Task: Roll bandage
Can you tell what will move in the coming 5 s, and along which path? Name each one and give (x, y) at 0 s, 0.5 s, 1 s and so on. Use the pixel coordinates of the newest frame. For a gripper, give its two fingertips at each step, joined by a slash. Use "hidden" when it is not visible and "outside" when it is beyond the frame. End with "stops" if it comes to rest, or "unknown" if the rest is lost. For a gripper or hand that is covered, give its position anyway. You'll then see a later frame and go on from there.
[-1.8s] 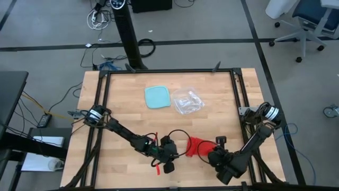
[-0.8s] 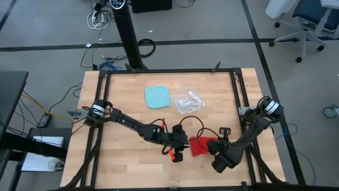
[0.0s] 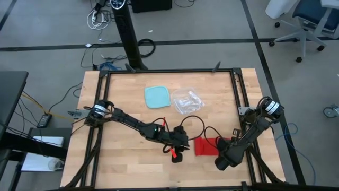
red bandage: (211, 146) (211, 146) (210, 146) (206, 145) (203, 143) (197, 141) (189, 136) (184, 133) stops
robot's left gripper: (189, 146)/(189, 149) (189, 147)/(189, 149) (192, 147)/(192, 149) (194, 148)/(194, 151) (184, 147)/(184, 150) (181, 160)/(181, 163) (172, 165)/(172, 168) (172, 170)/(171, 173) (176, 156)/(176, 159) (174, 140)/(175, 143) (175, 133)/(176, 135)
robot's right gripper: (237, 146)/(238, 142) (216, 152)/(217, 147) (202, 147)/(203, 143) (205, 149)/(206, 145) (195, 148)/(195, 144) (187, 146)/(188, 142) (179, 141)/(179, 137) (177, 137)/(177, 133) (184, 136)/(184, 133) (191, 138)/(192, 135) (196, 142)/(196, 139)

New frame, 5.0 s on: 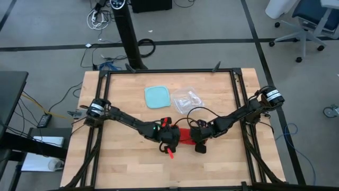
red bandage: (184, 135) (185, 137) (187, 138) (189, 140) stops
robot's right gripper: (196, 142)/(196, 139) (201, 145)/(201, 142) (207, 149)/(207, 146) (214, 153)/(214, 150) (216, 152)/(216, 149) (217, 152)/(217, 149) (215, 147)/(215, 144) (211, 150)/(211, 146) (206, 146)/(206, 143) (211, 148)/(211, 145) (213, 148)/(213, 145)

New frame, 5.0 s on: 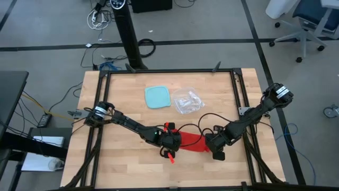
red bandage: (189, 141) (189, 141) (189, 141) (189, 141) (189, 141) (191, 143) (193, 144) (194, 145) stops
robot's left gripper: (176, 139)/(176, 141) (178, 139)/(178, 142) (180, 139)/(180, 141) (169, 132)/(169, 134) (172, 135)/(173, 138) (179, 139)/(179, 141) (183, 142)/(183, 144) (181, 141)/(181, 143) (178, 138)/(177, 141) (178, 141)/(178, 143) (187, 148)/(187, 151)
robot's right gripper: (213, 148)/(213, 145) (211, 141)/(211, 138) (205, 140)/(206, 137) (201, 140)/(202, 137) (200, 144)/(201, 141) (207, 147)/(207, 143) (206, 148)/(207, 145) stops

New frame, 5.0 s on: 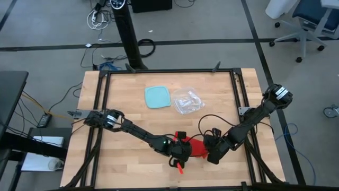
red bandage: (195, 147) (196, 147) (196, 148) (196, 148) (196, 148) (196, 149) (197, 151) (199, 153) (200, 154) (200, 152) (197, 149)
robot's right gripper: (206, 150)/(206, 146) (205, 148)/(206, 145) (205, 150)/(206, 147) (206, 152)/(206, 149) (204, 154)/(205, 151) (202, 156)/(203, 153) (207, 163)/(208, 160) (210, 166)/(210, 163) (216, 170)/(216, 167) (211, 160)/(211, 157) (208, 159)/(208, 155)

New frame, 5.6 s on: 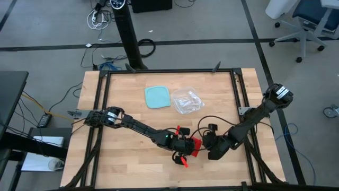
robot's right gripper: (203, 144)/(203, 139) (200, 145)/(199, 139) (205, 147)/(205, 147) (217, 148)/(217, 148) (222, 153)/(222, 151) (200, 153)/(199, 150) (193, 152)/(194, 145) (196, 146)/(196, 140) (194, 144)/(193, 139) (200, 152)/(200, 149) (204, 153)/(205, 149)

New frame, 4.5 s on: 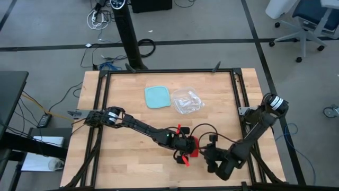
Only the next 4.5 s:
robot's right gripper: (200, 152)/(200, 149) (204, 153)/(205, 149) (196, 155)/(197, 150) (196, 154)/(197, 150) (197, 153)/(197, 151) (204, 150)/(204, 150) (217, 139)/(217, 139) (213, 149)/(213, 148) (205, 146)/(206, 144) (208, 152)/(209, 149)

